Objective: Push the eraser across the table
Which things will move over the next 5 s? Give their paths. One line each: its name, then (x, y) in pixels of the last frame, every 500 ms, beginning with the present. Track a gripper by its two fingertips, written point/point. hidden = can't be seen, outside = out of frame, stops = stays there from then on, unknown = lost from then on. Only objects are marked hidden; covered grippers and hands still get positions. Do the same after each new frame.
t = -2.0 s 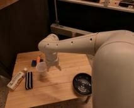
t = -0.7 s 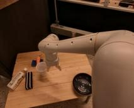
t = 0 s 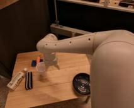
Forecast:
robot's right gripper: (47, 69)/(60, 68) (33, 67)/(47, 65) (19, 72)/(28, 69) (19, 77)/(20, 76) (19, 78)/(20, 77) (15, 80)/(16, 80) (17, 79)/(18, 78) (21, 77)/(21, 77) (23, 78)/(24, 78) stops

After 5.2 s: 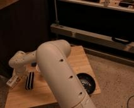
black eraser with white stripes: (30, 81) (30, 81) (32, 81) (33, 81) (34, 82) (35, 83) (37, 84) (38, 86) (40, 88) (42, 90) (44, 93)
robot's right gripper: (23, 78)/(24, 77) (23, 78)/(24, 78) (26, 78)/(27, 78) (29, 77)/(30, 77) (30, 80)/(30, 79) (32, 80)/(33, 79) (33, 81)/(34, 80) (35, 83)/(36, 82) (37, 85)/(38, 84) (38, 86)/(39, 85) (41, 89)/(42, 88)

